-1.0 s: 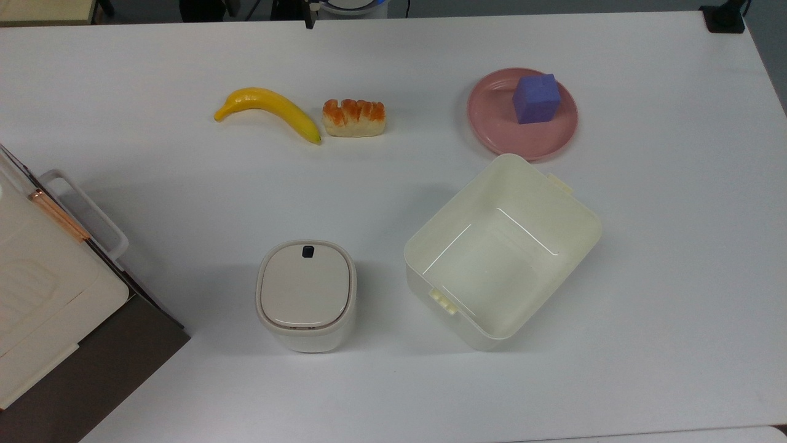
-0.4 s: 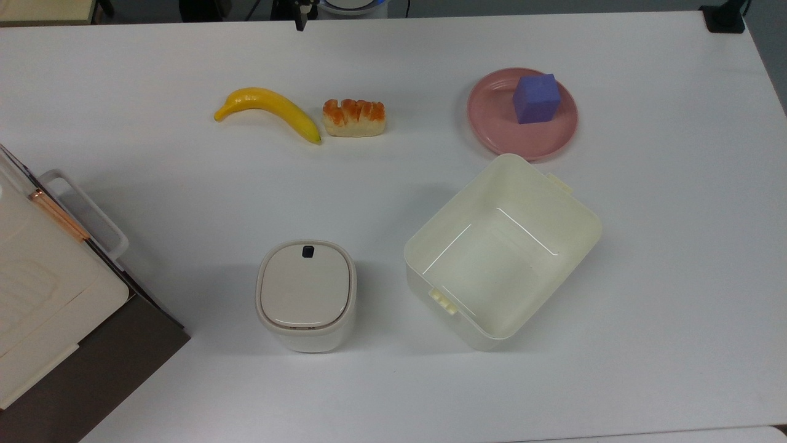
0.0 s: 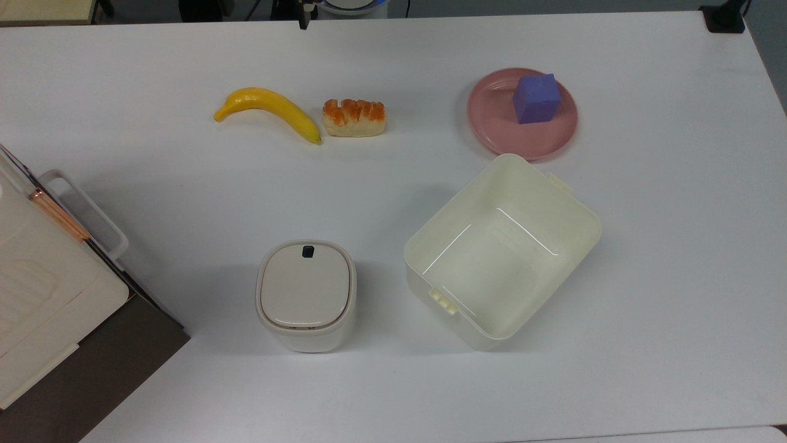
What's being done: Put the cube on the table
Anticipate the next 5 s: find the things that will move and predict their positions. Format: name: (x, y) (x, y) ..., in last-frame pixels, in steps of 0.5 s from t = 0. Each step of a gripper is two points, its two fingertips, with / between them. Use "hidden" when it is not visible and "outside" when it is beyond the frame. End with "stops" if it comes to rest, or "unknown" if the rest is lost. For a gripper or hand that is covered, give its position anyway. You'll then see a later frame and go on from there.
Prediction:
robot gripper: (226, 15)/(304, 28) (233, 16)/(309, 29) (235, 17)/(312, 31) (237, 17)/(314, 31) (242, 19)/(319, 32) (261, 27)/(337, 37) (337, 49)/(405, 50) (418, 63)/(478, 52) (488, 48)/(539, 39) (508, 65)/(552, 60) (506, 89)/(549, 83)

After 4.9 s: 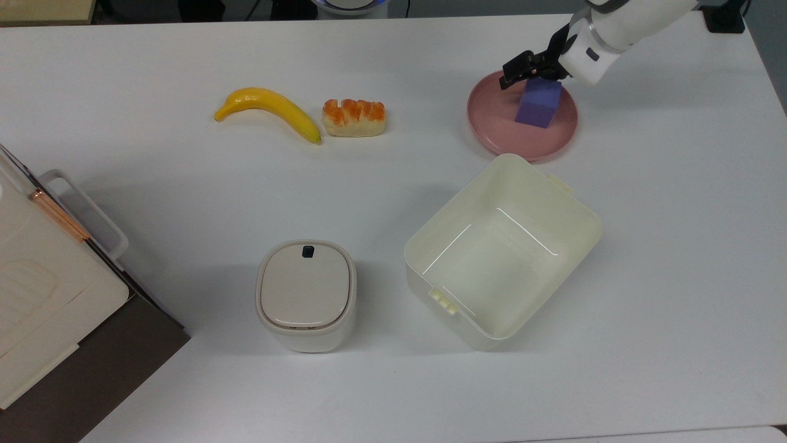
purple cube: (539, 102) (539, 109) (527, 119) (515, 129) (472, 141) (401, 154) (327, 167) (332, 169) stops
robot gripper: (504, 87)/(547, 81) (511, 94)/(553, 88) (517, 100)/(537, 98) (508, 109)/(525, 107) (468, 118)/(484, 118) (400, 131)/(415, 133) (318, 143)/(340, 151) (300, 138)/(338, 157) (251, 94)/(296, 118) (171, 4)/(231, 36) outside

